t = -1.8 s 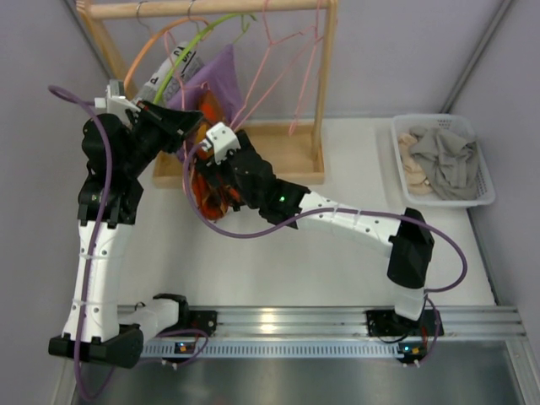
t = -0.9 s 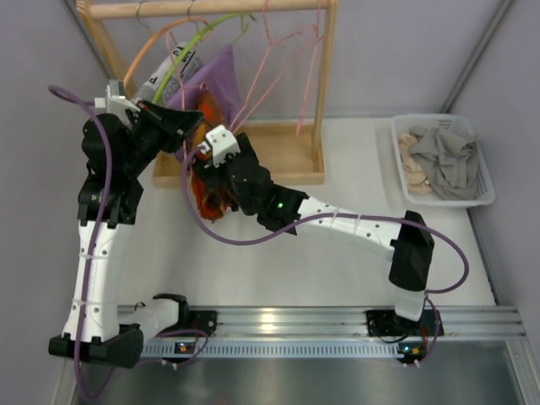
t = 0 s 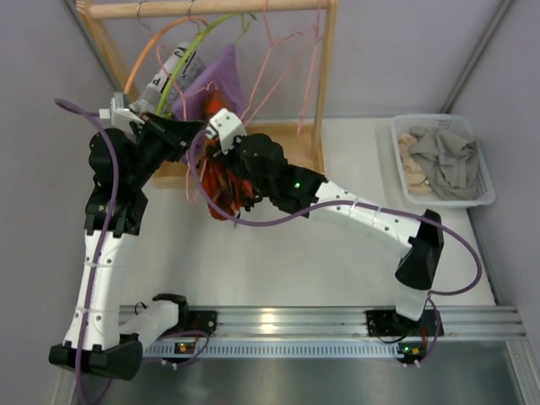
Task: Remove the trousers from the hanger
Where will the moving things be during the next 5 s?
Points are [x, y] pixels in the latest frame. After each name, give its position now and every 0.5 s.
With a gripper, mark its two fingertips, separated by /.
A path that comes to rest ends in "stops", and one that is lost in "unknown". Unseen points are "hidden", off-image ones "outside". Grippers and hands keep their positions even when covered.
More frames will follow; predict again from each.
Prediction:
orange camouflage trousers: [226, 162] [239, 156] [237, 148] [238, 146] [232, 147] [248, 111] [320, 86] [394, 110] [448, 120] [445, 148] [434, 153]
pink wire hanger: [193, 128] [203, 136] [210, 146] [212, 160] [213, 171] [218, 179] [224, 183] [231, 185] [235, 188] [235, 195] [234, 195]
robot's left gripper: [202, 123]/[202, 123] [206, 138]/[206, 138] [211, 165]/[211, 164] [217, 178]/[218, 177] [221, 197]/[222, 196] [219, 202]/[220, 202] [218, 202]/[219, 202] [222, 201]/[223, 201] [222, 205]/[223, 205] [218, 206]/[219, 206] [216, 203]/[217, 204]
robot's right gripper: [226, 143]/[226, 143] [241, 132]/[241, 132] [234, 118]/[235, 118] [244, 110]/[244, 109] [234, 96]/[234, 96] [253, 72]/[253, 72] [340, 33]/[340, 32] [417, 53]/[417, 53] [473, 88]/[473, 88] [483, 109]/[483, 109] [462, 121]/[462, 121]

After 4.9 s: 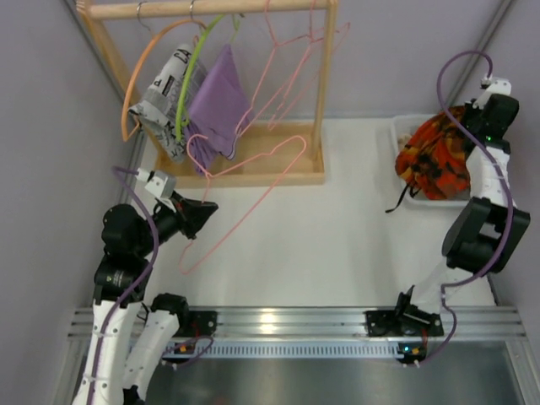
orange camouflage trousers: [436, 155] [426, 146] [431, 149] [435, 148] [438, 146] stops
pink wire hanger: [235, 195] [234, 194] [232, 190] [227, 172] [220, 141] [230, 129] [236, 131] [240, 131] [241, 135] [226, 129] [210, 121]
robot's left gripper: [216, 203]/[217, 204] [215, 203]/[216, 203] [212, 198]/[213, 199] [209, 185]/[210, 185] [200, 157]/[201, 158] [212, 149]/[213, 149] [217, 149]/[218, 149] [229, 155]/[229, 155] [238, 161]/[239, 161] [229, 147]/[229, 148] [197, 129]/[198, 129]
robot's right gripper: [465, 124]/[465, 124] [444, 125]/[445, 125] [444, 115]/[476, 120] [418, 113]/[441, 115] [347, 108]/[351, 105] [284, 130]/[290, 123] [263, 121]/[271, 113] [273, 104]/[273, 104] [265, 108]/[265, 108] [245, 113]/[256, 110] [283, 104]/[301, 98]

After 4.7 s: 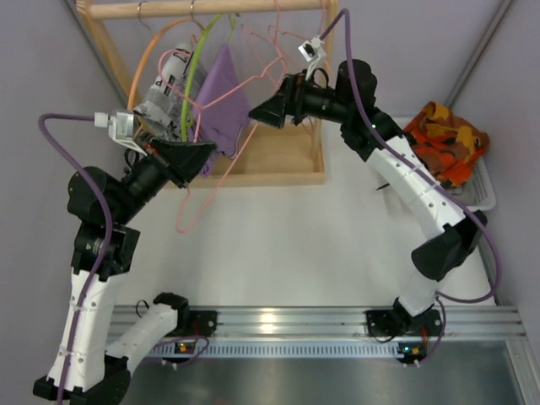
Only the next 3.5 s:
pink wire hanger: [219, 127] [202, 116] [203, 90] [224, 64] [231, 63] [235, 67] stops
robot's left gripper: [213, 142]/[214, 142] [191, 123]/[192, 123] [212, 100]/[213, 100] [231, 51]/[232, 51] [235, 60]/[236, 60] [234, 79]/[242, 78] [208, 86]/[239, 85] [205, 147]/[234, 161]
robot's right gripper: [251, 112]/[266, 106] [300, 101]/[319, 94] [300, 106]/[319, 99] [307, 112]/[327, 106] [313, 115]/[333, 109] [318, 118]/[337, 113] [330, 115]/[350, 109] [347, 126]/[372, 119]

